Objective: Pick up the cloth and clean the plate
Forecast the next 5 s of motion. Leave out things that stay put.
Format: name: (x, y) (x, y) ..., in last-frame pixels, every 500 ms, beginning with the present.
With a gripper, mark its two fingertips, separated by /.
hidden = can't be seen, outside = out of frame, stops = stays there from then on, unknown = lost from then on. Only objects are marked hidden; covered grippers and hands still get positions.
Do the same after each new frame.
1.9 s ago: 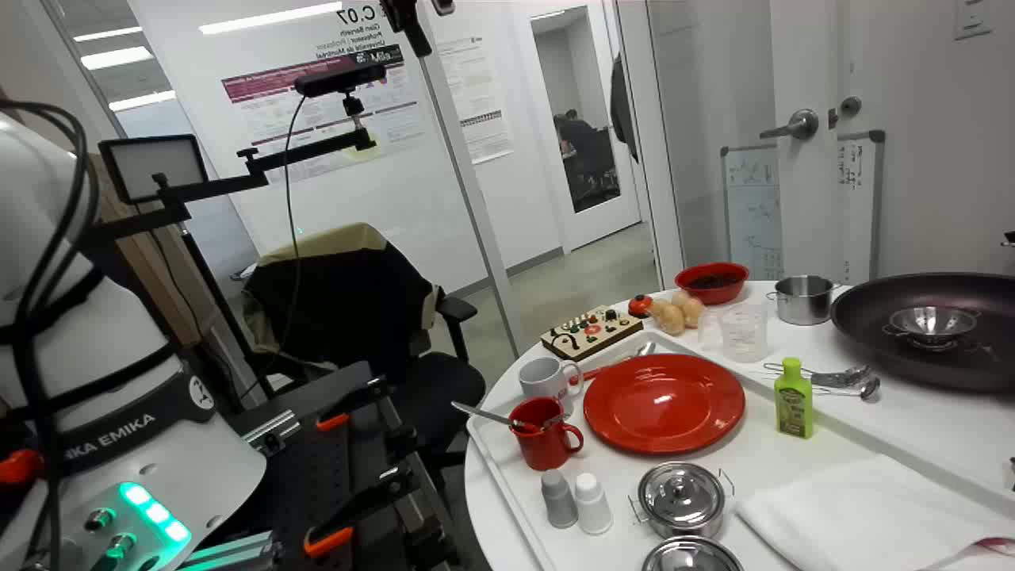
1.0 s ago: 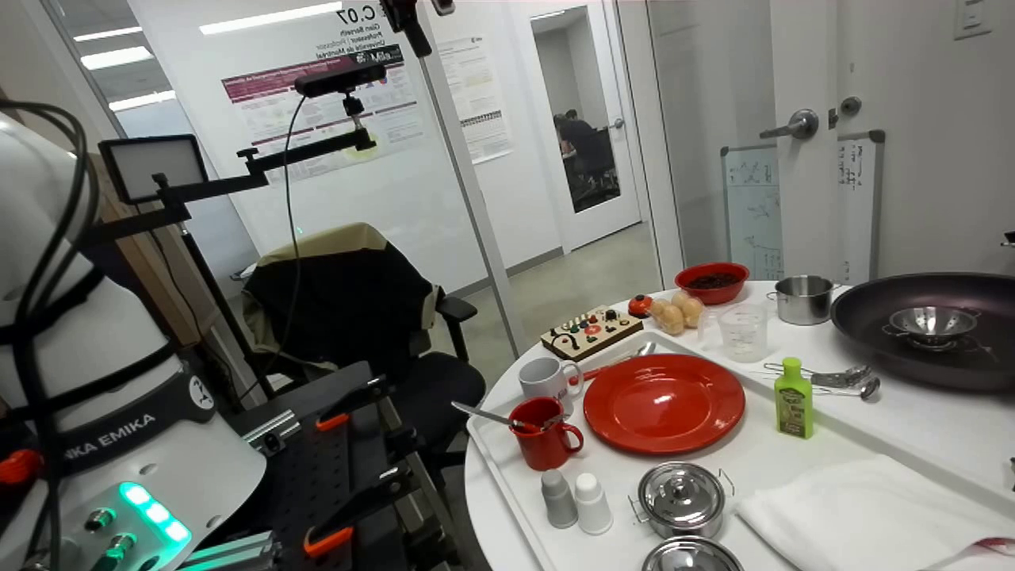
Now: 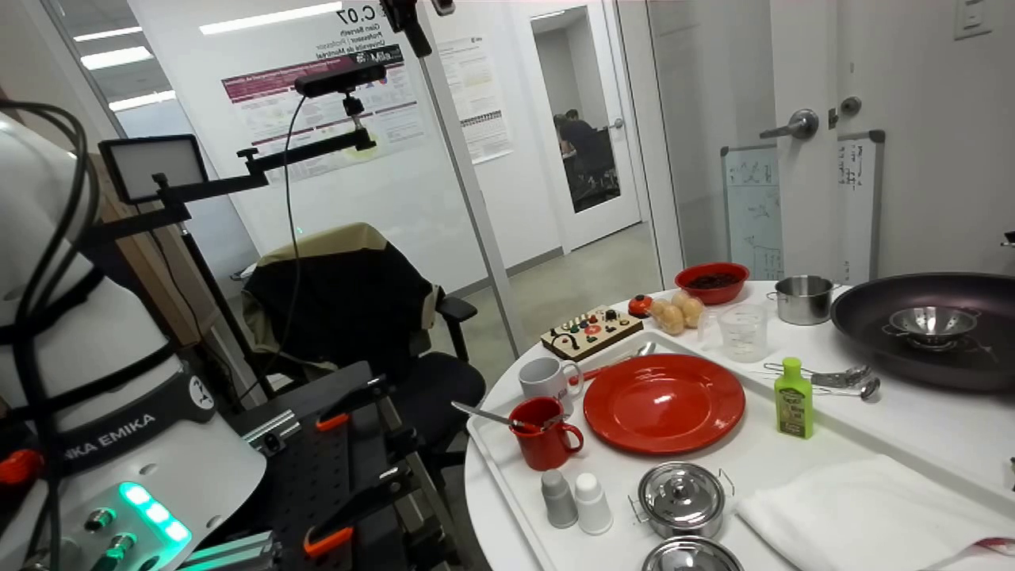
gripper: (451, 10)/(430, 52) (490, 30)/(464, 66) (578, 69)/(542, 95) (655, 131)/(608, 144) (718, 181)/(665, 180) (777, 232)/(720, 217) (803, 286)/(749, 256) (802, 287)/(749, 258) (802, 288)/(749, 258) (838, 325)/(779, 288) (898, 405)/(828, 353)

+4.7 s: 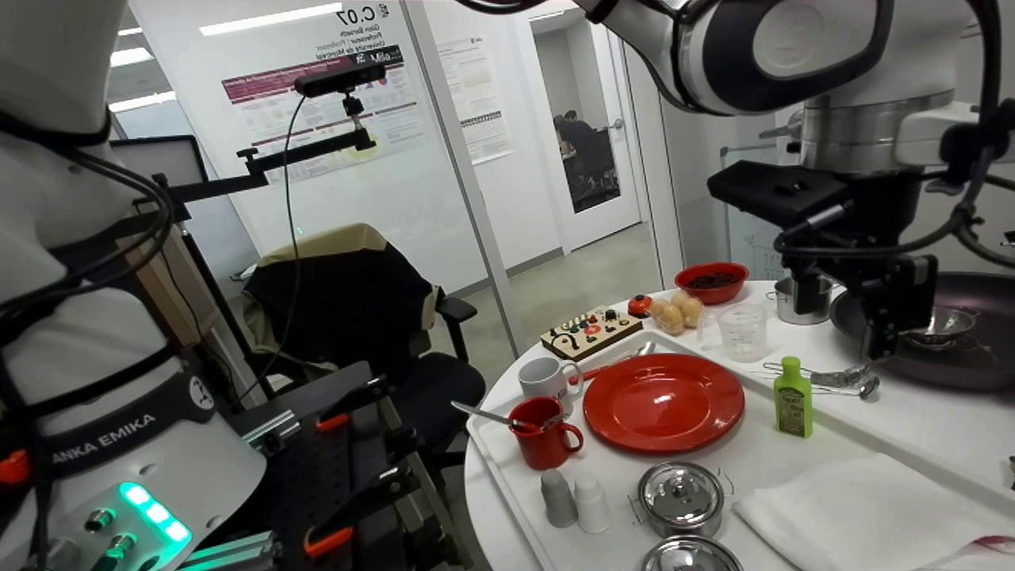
white cloth with red stripes: (880, 523) (880, 523) (880, 523) (880, 523) (880, 523) (880, 523) (877, 522) (876, 520) (889, 515) (903, 510) (917, 462)
gripper: (874, 361)/(809, 317) (902, 440)/(828, 385) (920, 496)/(836, 438) (974, 536)/(873, 473) (966, 549)/(866, 484) outside/(861, 511) (938, 556)/(842, 497) (910, 538)/(852, 504) (883, 520)/(875, 515) (914, 492)/(903, 487) (911, 419)/(899, 416)

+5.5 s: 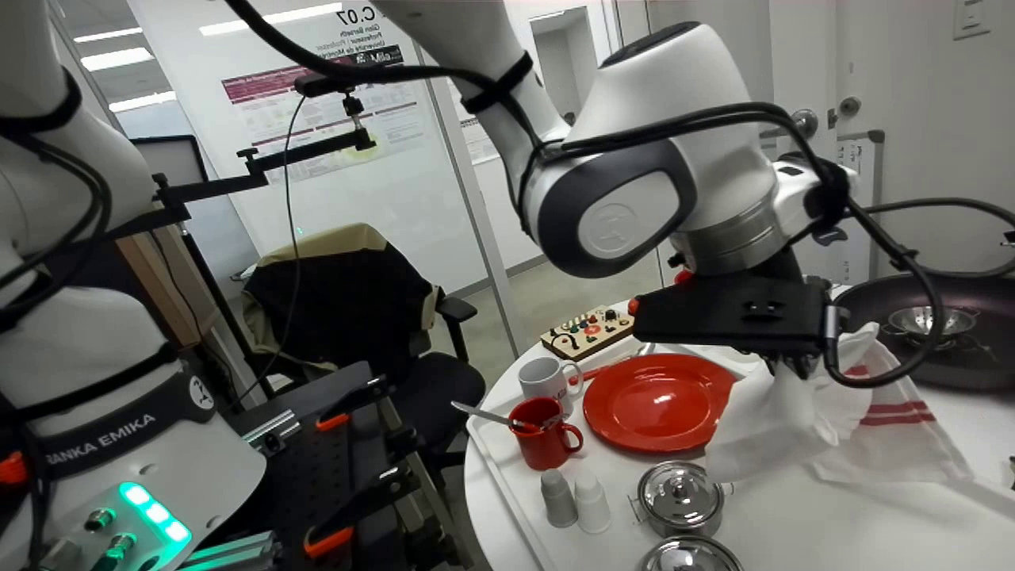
white cloth with red stripes: (831, 417) (748, 391) (687, 376) (672, 372) (657, 368) (666, 390) (675, 416) stops
gripper: (801, 378)/(791, 377) (718, 351)/(710, 352) (657, 340)/(650, 342) (641, 330)/(635, 332) (633, 333)/(627, 335) (654, 362)/(648, 364) (670, 395)/(664, 397) stops

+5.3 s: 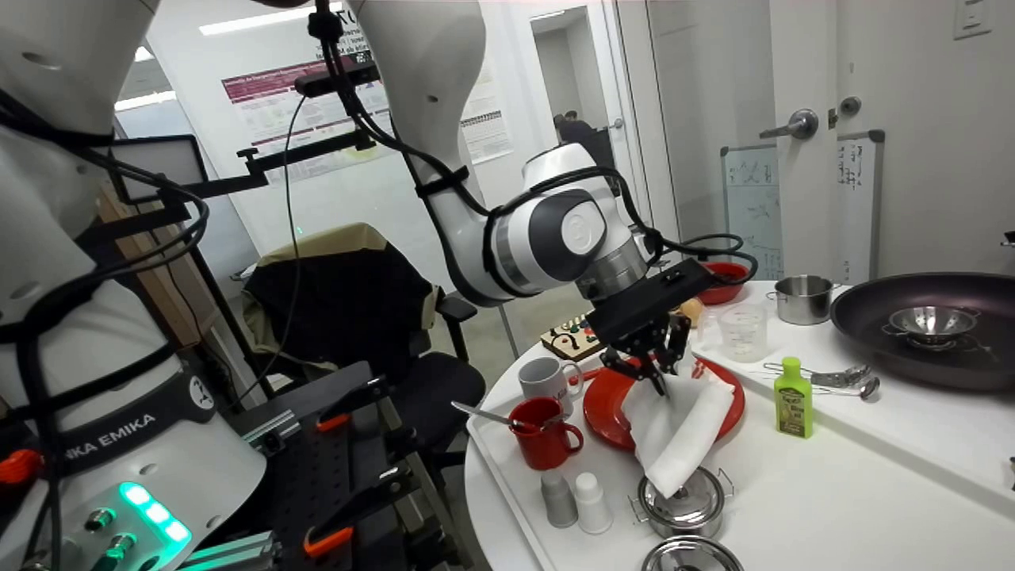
white cloth with red stripes: (676, 417) (660, 409) (643, 402) (640, 397) (653, 393) (664, 390) (670, 391) (672, 392) (660, 390) (648, 389) (646, 394)
red plate: (665, 403) (665, 403) (665, 403) (665, 403) (665, 403) (665, 403) (665, 405) (664, 406) (652, 403) (640, 400) (638, 406)
gripper: (672, 389)/(667, 392) (645, 389)/(641, 391) (624, 383)/(620, 384) (617, 381)/(613, 381) (638, 371)/(634, 370) (659, 372)/(655, 372) (667, 389)/(663, 387) (684, 390)/(680, 388) (680, 391)/(676, 390) (651, 385)/(647, 383) (654, 391)/(650, 390)

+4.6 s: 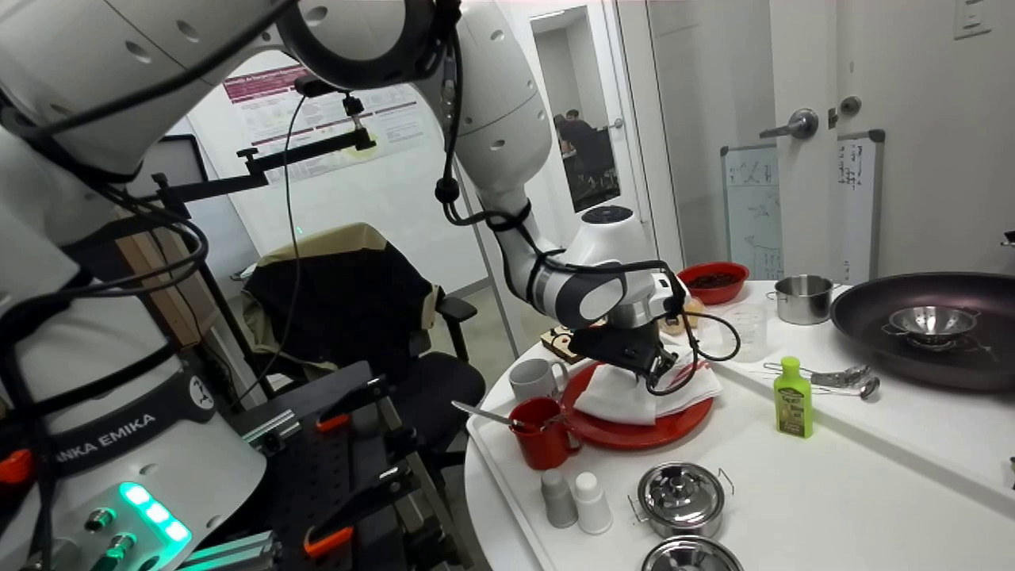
white cloth with red stripes: (645, 389) (647, 396) (648, 403) (646, 407) (634, 408) (630, 413) (648, 415) (655, 414) (632, 409) (625, 411) (639, 416)
red plate: (638, 400) (638, 407) (639, 415) stops
metal utensil: (498, 417) (495, 418) (492, 418) (488, 420) (484, 422) stops
gripper: (650, 385)/(646, 384) (657, 394)/(653, 393) (670, 407)/(666, 405) (648, 403)/(644, 402) (637, 401)/(632, 400) (612, 401)/(608, 400) (643, 397)/(638, 396) (668, 394)/(663, 393) (613, 394)/(609, 393) (601, 393)/(597, 392) (663, 403)/(658, 401)

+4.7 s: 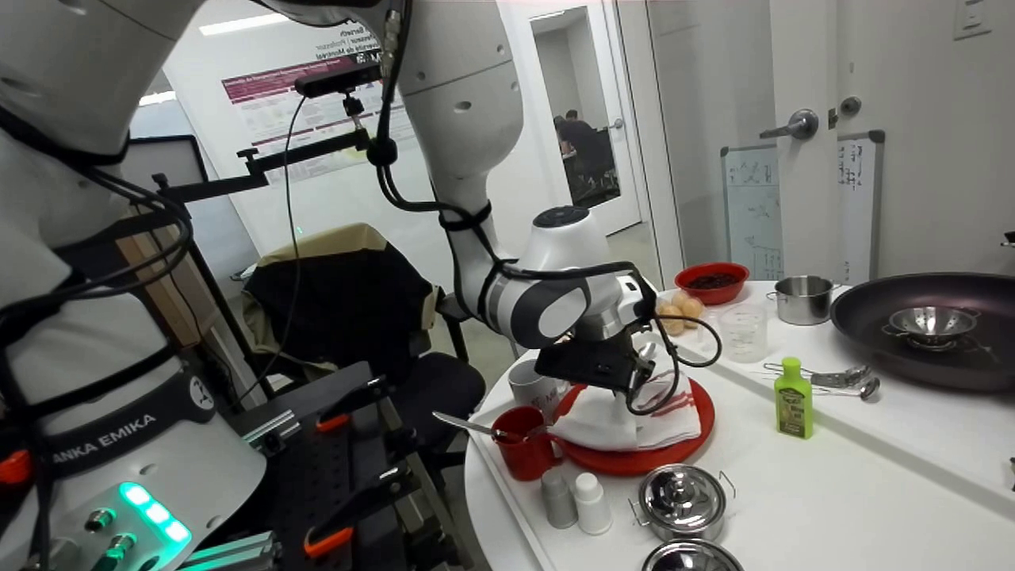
white cloth with red stripes: (628, 414) (648, 418) (646, 416) (627, 410) (638, 416) (650, 411) (649, 389) (651, 398) (651, 419) (642, 418) (633, 408)
gripper: (627, 397)/(623, 396) (675, 404)/(670, 403) (635, 398)/(630, 397) (601, 394)/(597, 394) (639, 399)/(635, 398) (648, 400)/(644, 399) (630, 363)/(625, 363) (636, 374)/(632, 373) (649, 408)/(645, 407) (641, 408)/(637, 407) (616, 382)/(611, 382)

